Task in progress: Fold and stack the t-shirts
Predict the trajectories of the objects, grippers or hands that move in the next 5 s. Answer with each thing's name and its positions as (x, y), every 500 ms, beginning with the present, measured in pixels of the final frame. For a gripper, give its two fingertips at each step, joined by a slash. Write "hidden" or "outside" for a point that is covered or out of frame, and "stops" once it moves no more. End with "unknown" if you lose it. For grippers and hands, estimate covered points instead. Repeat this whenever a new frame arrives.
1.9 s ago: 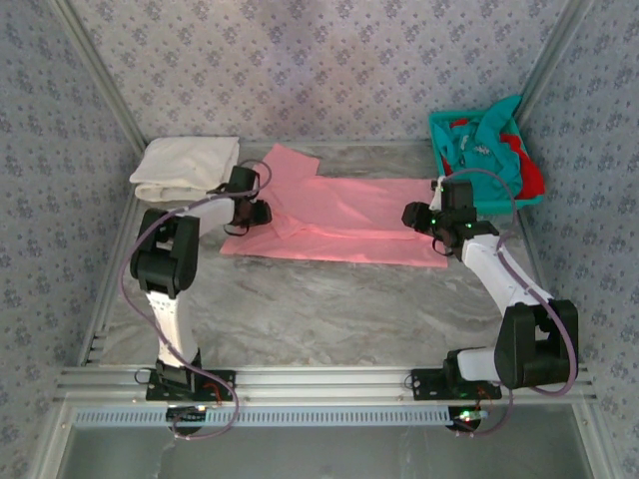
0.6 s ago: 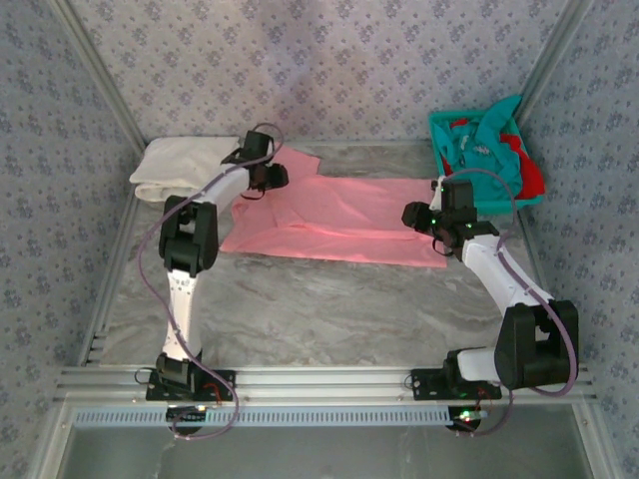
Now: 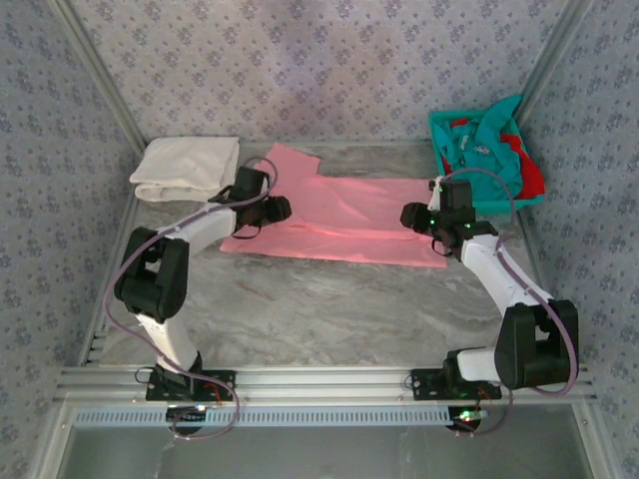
robot's left gripper: (273, 214)/(286, 210) (280, 222)/(289, 219) (289, 215)/(289, 215) (299, 194)/(299, 194) (287, 196)/(304, 196) (230, 242)/(246, 237) (223, 247)/(236, 241) (218, 255)/(231, 249) (217, 258)/(229, 252) stops
robot's right gripper: (405, 214)/(418, 218) (402, 215)/(415, 219) (402, 215)/(415, 219) (404, 213)/(418, 217) (414, 215)/(428, 220) (422, 236)/(432, 241) (414, 232)/(421, 237) (416, 217)/(422, 221) (414, 196)/(421, 201) (388, 222)/(395, 225) (377, 219)/(384, 222)

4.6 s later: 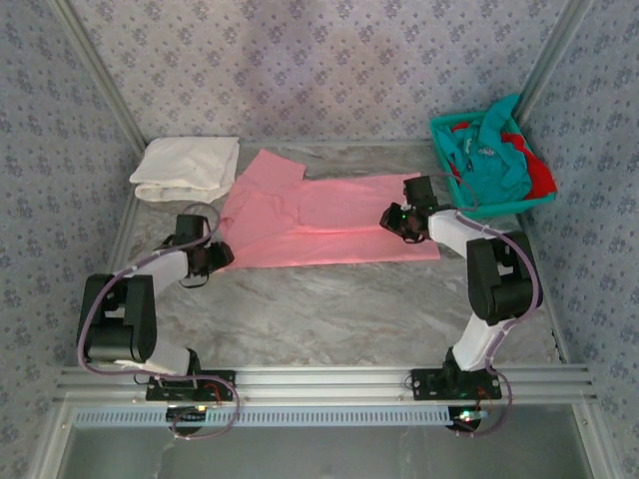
pink t-shirt: (321, 215) (321, 215) (321, 215) (321, 215) (321, 215) (321, 214) (320, 214) (320, 217) (319, 220) (316, 248) (316, 253)
robot's left gripper: (215, 263)/(227, 257) (215, 263)/(227, 256) (215, 263)/(227, 256) (216, 261)/(228, 254) (216, 261)/(228, 254) (216, 261)/(228, 254) (208, 260)/(221, 253) (239, 239)/(251, 235) (238, 252)/(250, 248) (231, 288)/(245, 282) (220, 186)/(240, 181)
robot's right gripper: (385, 222)/(392, 226) (375, 217)/(382, 221) (374, 210)/(381, 214) (380, 227)/(388, 231) (378, 222)/(386, 227) (380, 211)/(388, 216) (386, 202)/(394, 207) (395, 227)/(396, 227) (401, 251)/(402, 251) (403, 287)/(404, 287) (400, 215)/(409, 219)

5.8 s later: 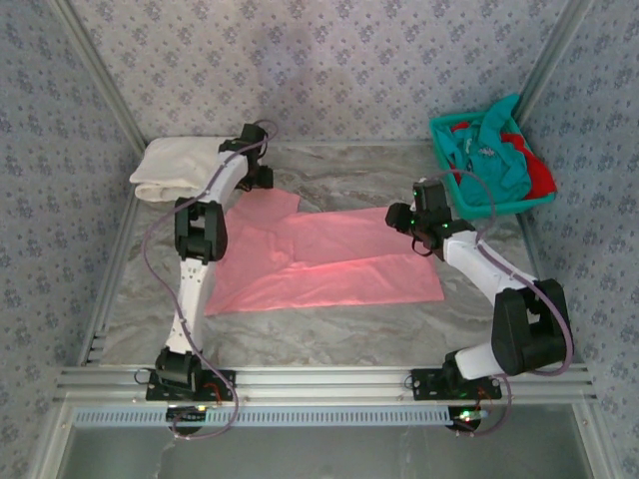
robot's left gripper: (246, 186)/(265, 185) (257, 184)/(257, 184) (257, 179)/(257, 179) (239, 166)/(255, 165) (245, 181)/(263, 180) (259, 186)/(259, 186) (252, 176)/(252, 176) (254, 196)/(254, 196) (251, 200)/(251, 200) (242, 216)/(242, 216) (226, 213)/(226, 213)
robot's right gripper: (392, 214)/(405, 219) (399, 211)/(413, 216) (399, 199)/(413, 203) (394, 204)/(409, 208) (394, 207)/(409, 211) (399, 204)/(413, 208) (398, 209)/(412, 213) (406, 202)/(422, 206) (410, 203)/(426, 207) (416, 206)/(418, 206) (424, 201)/(425, 201)

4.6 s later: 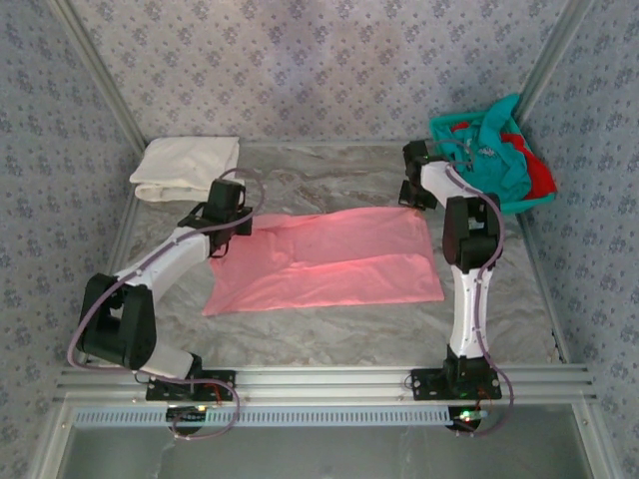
pink t-shirt: (321, 260) (321, 261) (321, 263) (321, 271) stops
robot's left gripper: (238, 215)/(238, 215) (224, 212)/(224, 212) (217, 214)/(217, 214) (215, 240)/(215, 240) (213, 273)/(220, 271) (249, 249)/(267, 251) (252, 257)/(270, 260) (254, 248)/(267, 250) (262, 247)/(262, 247) (250, 254)/(263, 255) (257, 258)/(259, 258)
robot's right gripper: (418, 206)/(419, 206) (427, 202)/(428, 202) (425, 208)/(426, 208) (426, 223)/(427, 223) (431, 240)/(438, 243) (388, 232)/(397, 233) (382, 242)/(391, 243) (383, 240)/(392, 241) (385, 239)/(394, 240) stops

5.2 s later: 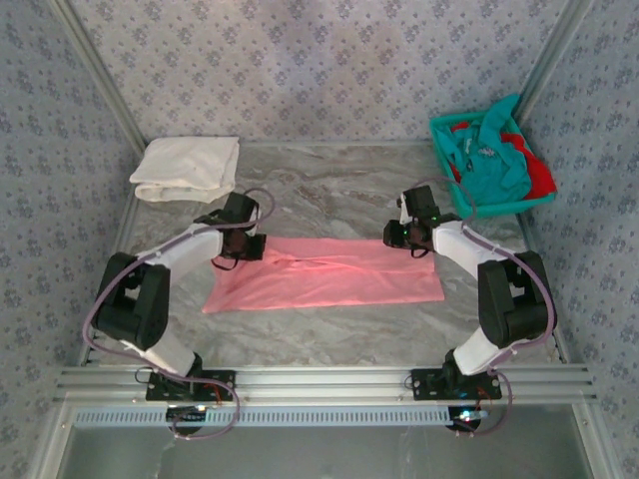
robot's left gripper: (256, 252)/(256, 252) (255, 261)/(256, 261) (253, 265)/(259, 266) (258, 267)/(265, 268) (257, 265)/(263, 266) (258, 273)/(263, 273) (259, 281)/(259, 281) (259, 287)/(259, 287) (254, 271)/(268, 272) (266, 274)/(267, 274) (262, 273)/(277, 275)

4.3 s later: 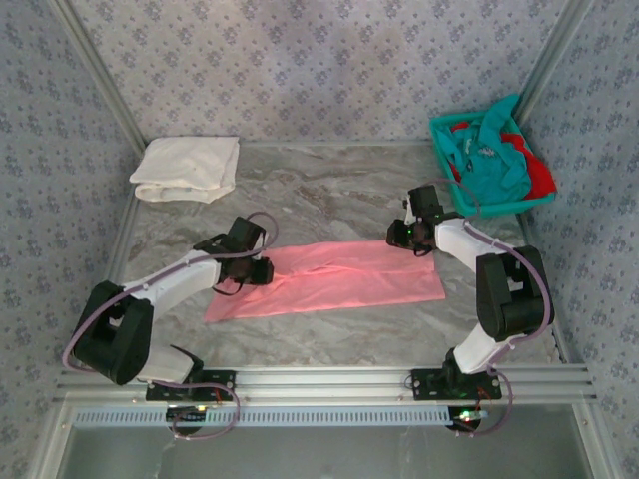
robot's left gripper: (262, 275)/(268, 275) (270, 276)/(275, 276) (262, 272)/(273, 273) (271, 267)/(271, 267) (280, 284)/(285, 286) (246, 270)/(258, 269) (216, 302)/(230, 297) (224, 297)/(237, 292) (230, 295)/(230, 295) (241, 312)/(241, 312) (239, 324)/(249, 320)

